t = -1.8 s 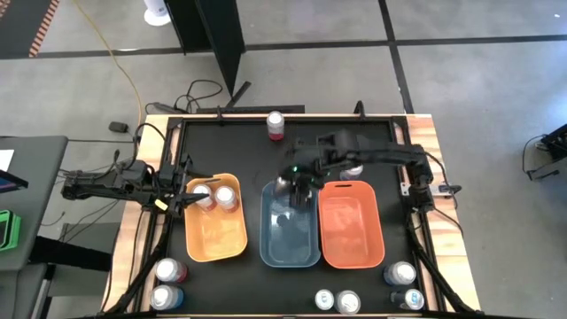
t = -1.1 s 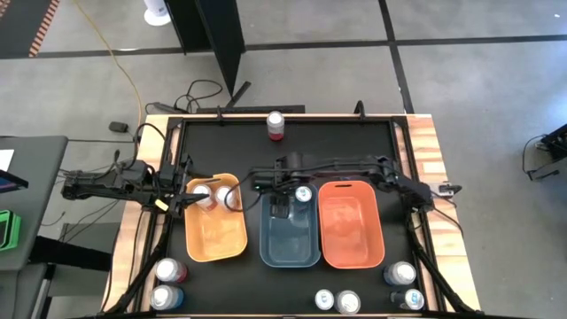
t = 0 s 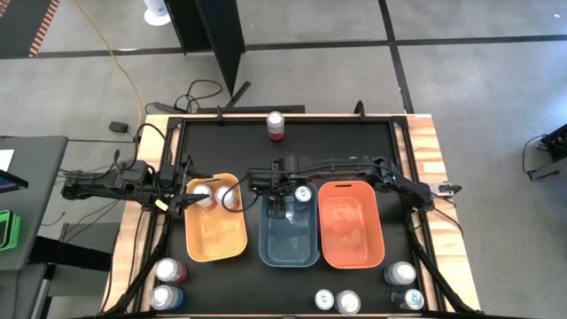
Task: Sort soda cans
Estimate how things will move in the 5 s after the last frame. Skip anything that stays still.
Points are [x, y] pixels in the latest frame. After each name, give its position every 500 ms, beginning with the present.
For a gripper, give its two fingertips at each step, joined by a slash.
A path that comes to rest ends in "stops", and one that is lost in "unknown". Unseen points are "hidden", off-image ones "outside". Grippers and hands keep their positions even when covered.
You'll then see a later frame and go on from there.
robot's left gripper: [213, 177]/[210, 195] [213, 178]/[210, 195] [213, 178]/[210, 195] [216, 179]/[212, 196] [221, 177]/[218, 195] [225, 178]/[222, 196] stops
robot's right gripper: [272, 202]/[275, 184] [272, 202]/[275, 182] [275, 191]/[279, 169] [302, 206]/[310, 184] [325, 180]/[341, 164] [345, 155]/[364, 146] [349, 166]/[370, 156] [344, 167]/[364, 157] [339, 172]/[357, 163] [342, 171]/[355, 165] [335, 158]/[348, 149]

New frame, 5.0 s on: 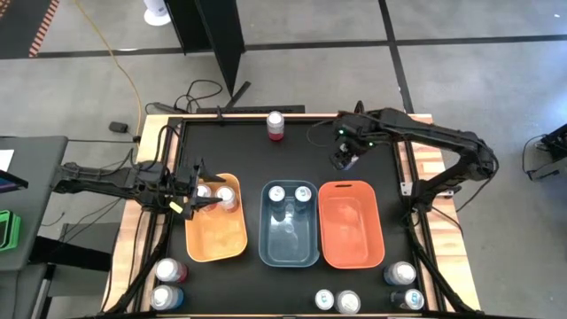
silver soda can: [348, 159] [338, 196] hidden hidden hidden [354, 200] stops
robot's left gripper: [226, 181]/[223, 199] [226, 181]/[223, 199] [226, 181]/[223, 198] [226, 180]/[223, 198] [226, 180]/[224, 198] [226, 176]/[225, 193] [238, 155]/[243, 171] [262, 117]/[270, 134] [272, 108]/[273, 126] [269, 107]/[271, 124] [273, 109]/[279, 123]
robot's right gripper: [335, 158]/[348, 149] [339, 205]/[349, 190] [346, 209]/[360, 199] [346, 201]/[361, 195] [344, 202]/[362, 192] [335, 196]/[353, 182] [299, 165]/[313, 145] [291, 173]/[302, 149] [302, 213]/[309, 185] [305, 212]/[312, 184] [305, 210]/[313, 182]

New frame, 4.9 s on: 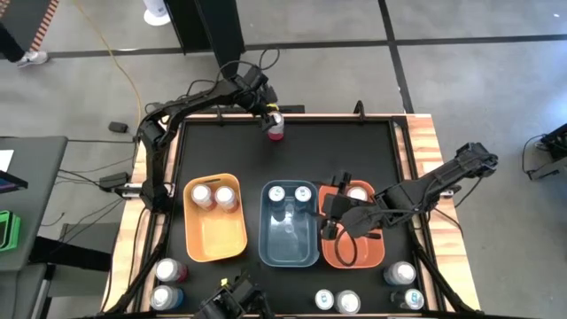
red and white soda can: [276, 126] [276, 126] [276, 125] [275, 122] [256, 120] [222, 179] [220, 218] [223, 218] hidden hidden [226, 216]
robot's left gripper: [273, 110]/[278, 123] [275, 113]/[281, 126] [279, 114]/[285, 125] [279, 119]/[285, 130] [262, 107]/[265, 122] [229, 168]/[227, 189] [228, 209]/[227, 228] [236, 212]/[237, 230] [237, 211]/[239, 229] [237, 206]/[240, 229] [234, 200]/[237, 224]

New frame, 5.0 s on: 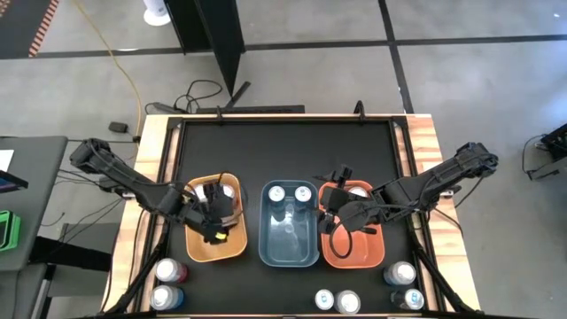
robot's left gripper: [234, 200]/[237, 224] [232, 193]/[233, 218] [243, 186]/[244, 214] [247, 188]/[249, 215] [275, 226]/[270, 255] [303, 282]/[288, 309] [320, 286]/[308, 312] [323, 283]/[311, 310] [327, 287]/[315, 313] [328, 288]/[316, 313] [328, 297]/outside
robot's right gripper: [304, 204]/[313, 178] [304, 204]/[313, 178] [323, 231]/[328, 206] [352, 278]/[350, 250] [353, 316]/[346, 286] outside/[342, 289] [338, 316]/[330, 280] [336, 313]/[328, 278] [333, 309]/[327, 274] stops

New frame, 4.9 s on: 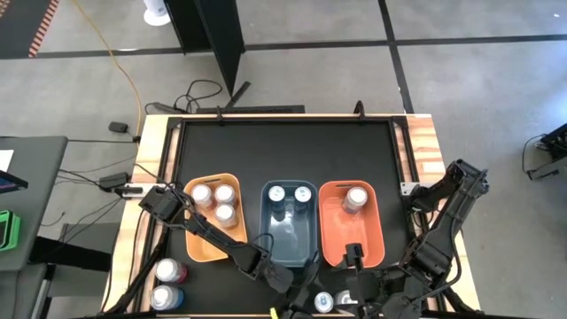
slim silver-topped can: [323, 301] [324, 301] [325, 300] [325, 300] [325, 300] [325, 300] [325, 300] hidden hidden hidden [310, 291]
robot's left gripper: [327, 295]/[313, 317] [331, 292]/[317, 316] [332, 287]/[320, 312] [332, 286]/[320, 311] [325, 280]/[312, 306] [302, 267]/[293, 296] [277, 256]/[274, 286] [275, 255]/[272, 285] [275, 255]/[272, 285] [274, 255]/[271, 285] [262, 245]/[261, 277]
robot's right gripper: [334, 308]/[327, 273] [334, 308]/[327, 273] [334, 308]/[327, 273] [334, 307]/[328, 273] [338, 312]/[333, 277] outside/[326, 293] outside/[325, 289] [319, 315]/[322, 287] [320, 308]/[322, 291] [318, 307]/[319, 291] [308, 309]/[306, 290]

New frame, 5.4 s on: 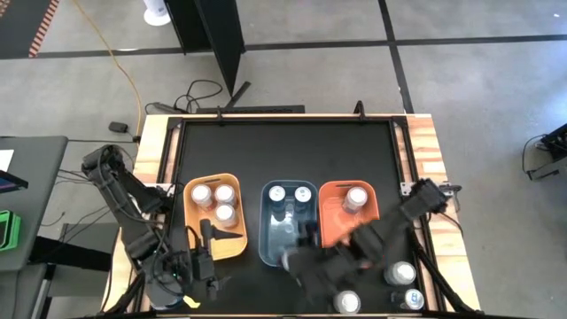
slim silver-topped can: [290, 259] hidden hidden hidden hidden hidden hidden hidden hidden [276, 217] [276, 217]
robot's left gripper: [242, 236]/[245, 267] [223, 241]/[227, 271] [214, 238]/[220, 267] [214, 238]/[220, 267] [214, 237]/[220, 266] [214, 237]/[220, 266] [214, 237]/[220, 266] [214, 237]/[220, 266] [214, 237]/[220, 266] [246, 243]/[249, 272] [281, 230]/[274, 259]
robot's right gripper: [287, 270]/[286, 251] [272, 227]/[274, 213] [273, 224]/[276, 210] [272, 221]/[276, 209] [269, 222]/[274, 207] [269, 227]/[274, 207] [268, 228]/[274, 205] [270, 227]/[276, 203] [276, 232]/[282, 205] [319, 253]/[329, 222] [330, 265]/[340, 236]

